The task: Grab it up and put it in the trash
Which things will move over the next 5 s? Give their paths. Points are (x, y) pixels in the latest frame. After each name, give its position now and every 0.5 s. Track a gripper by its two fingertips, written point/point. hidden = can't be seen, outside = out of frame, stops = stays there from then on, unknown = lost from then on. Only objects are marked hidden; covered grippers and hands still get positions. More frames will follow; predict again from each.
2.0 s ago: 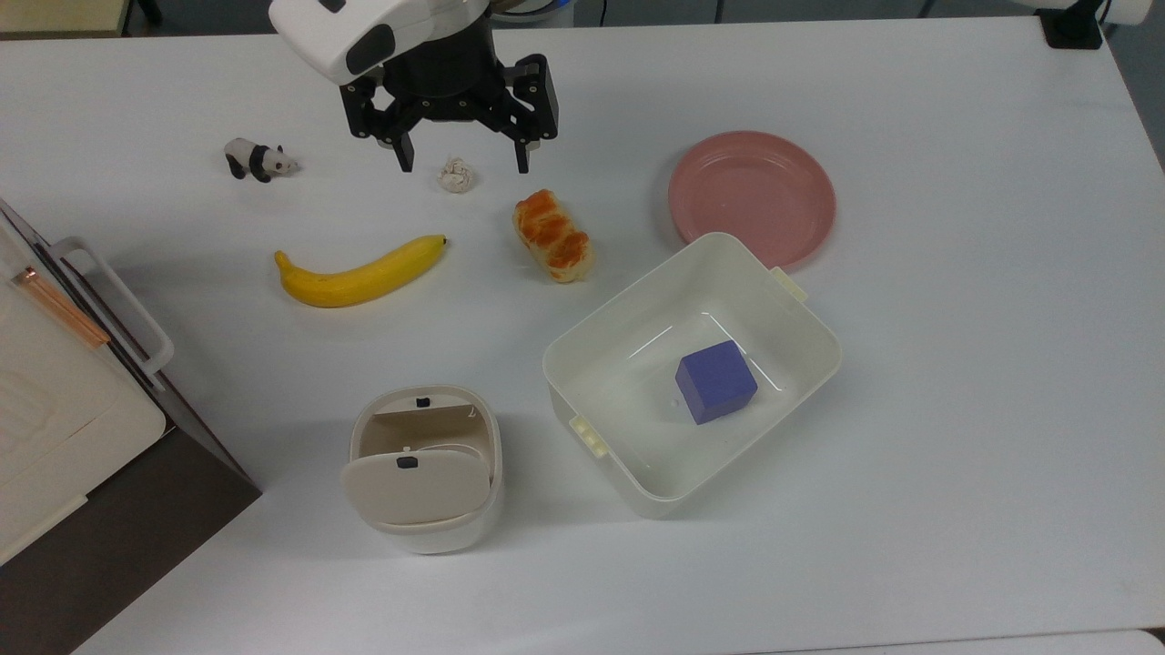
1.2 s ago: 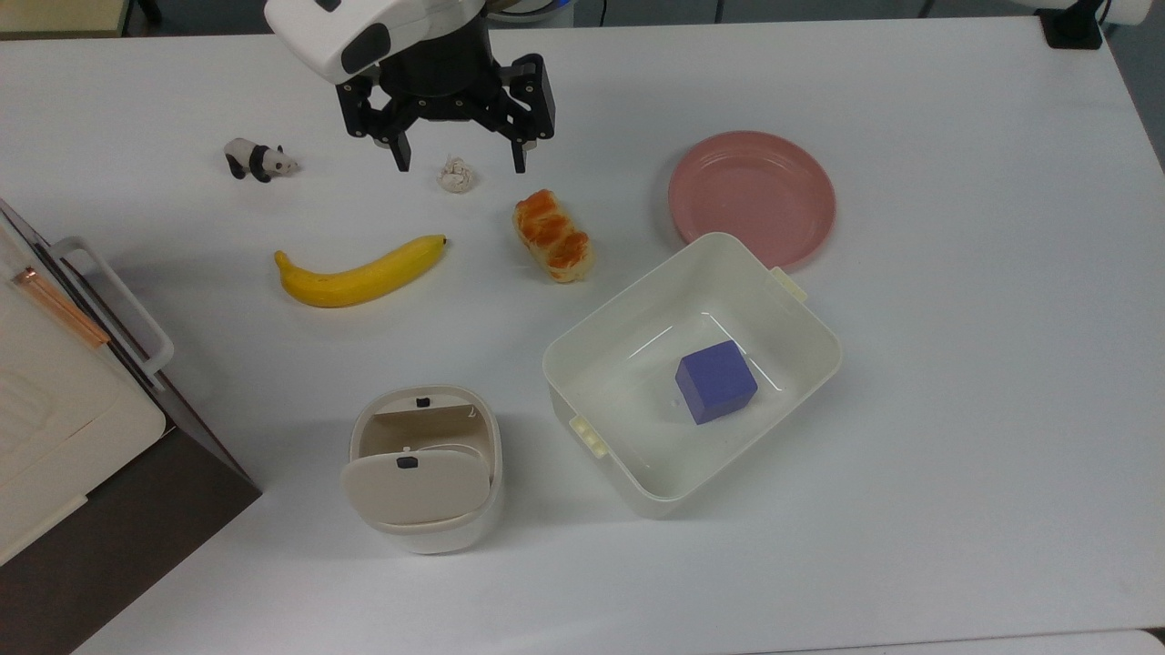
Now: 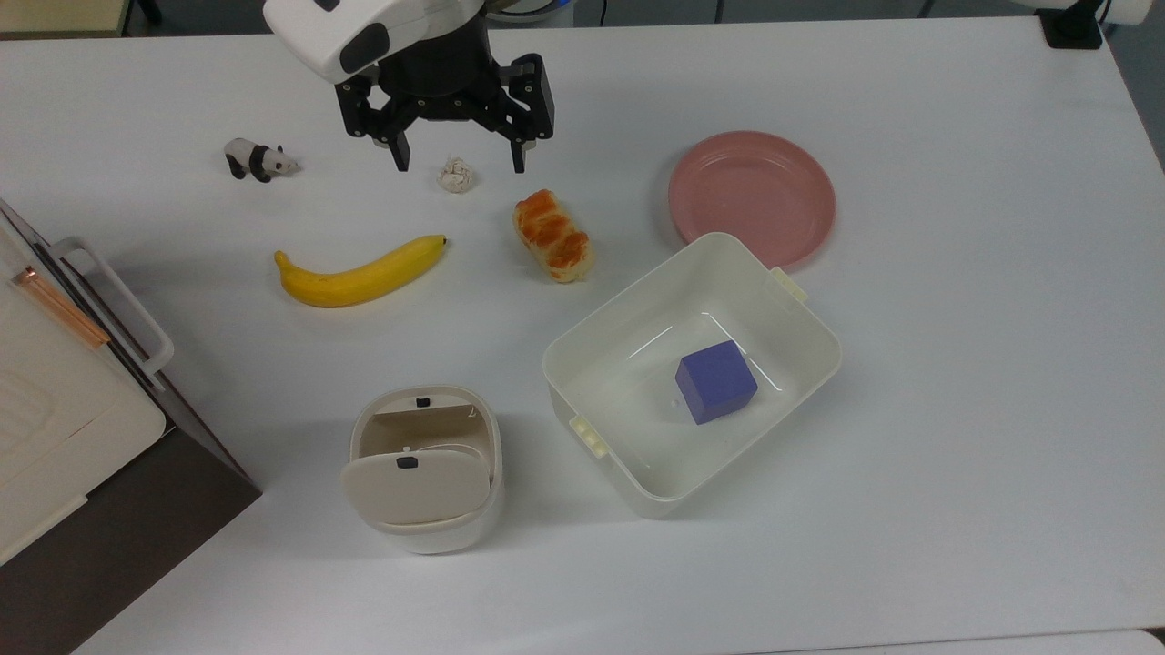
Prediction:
gripper: (408, 163)/(514, 164) (407, 163)/(514, 164) (406, 160)/(512, 161) (394, 132)/(501, 133) (398, 115)/(506, 114) (427, 111)/(528, 111) (454, 124)/(541, 122) (450, 157)/(524, 155) (446, 165)/(515, 161) (441, 163)/(505, 159) (437, 169)/(497, 162)

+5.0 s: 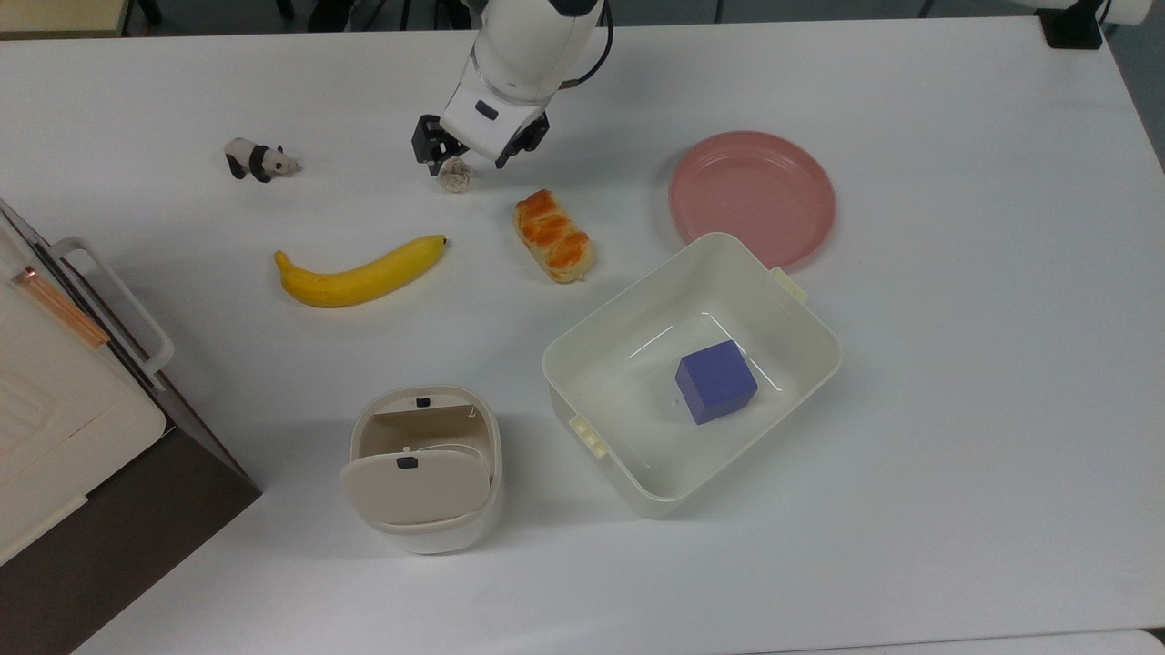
crumpled white paper ball: (457, 175) (457, 175) (455, 180) (455, 192) (455, 193) (451, 222) (431, 296) (417, 368) (425, 412) (430, 428) (437, 444)
gripper: (435, 170)/(495, 163) (425, 182)/(484, 174) (440, 183)/(467, 180) (449, 186)/(457, 185) (456, 199)/(467, 198) (450, 203)/(463, 203) (431, 296)/(444, 298) (404, 363)/(416, 367) (421, 410)/(434, 414) (413, 411)/(453, 423) (401, 406)/(463, 424)

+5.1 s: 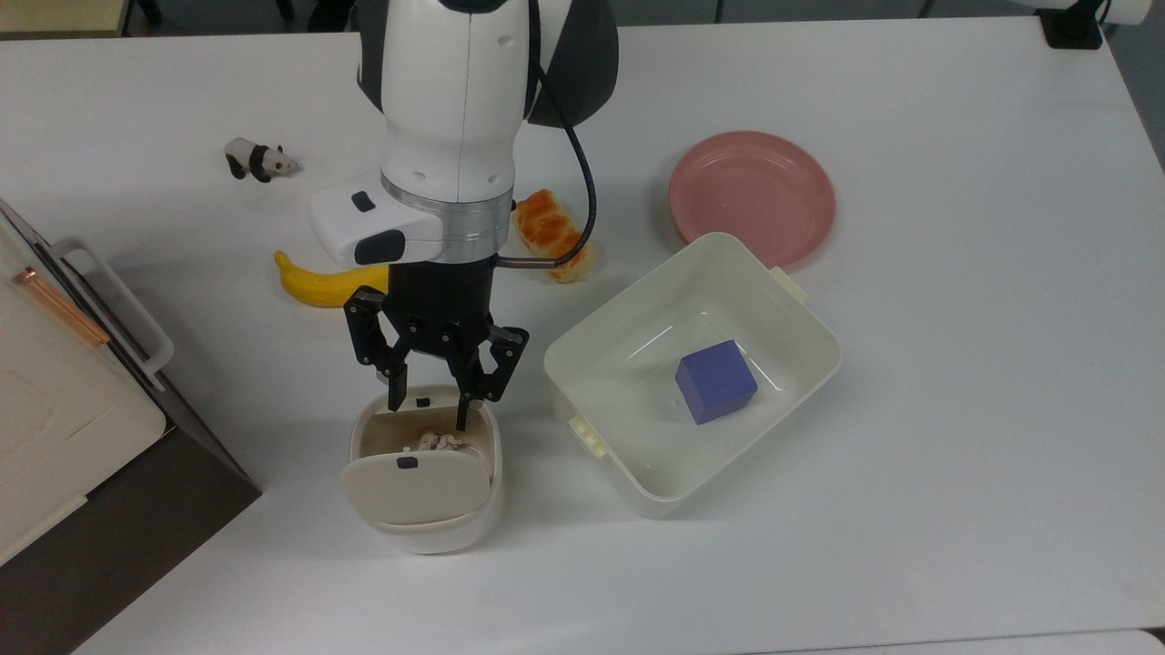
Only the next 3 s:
gripper: (399, 406)/(462, 424) (395, 341)/(458, 359) (411, 148)/(481, 154) (410, 119)/(485, 126) (398, 95)/(503, 106) (401, 93)/(507, 100) (412, 94)/(518, 99)

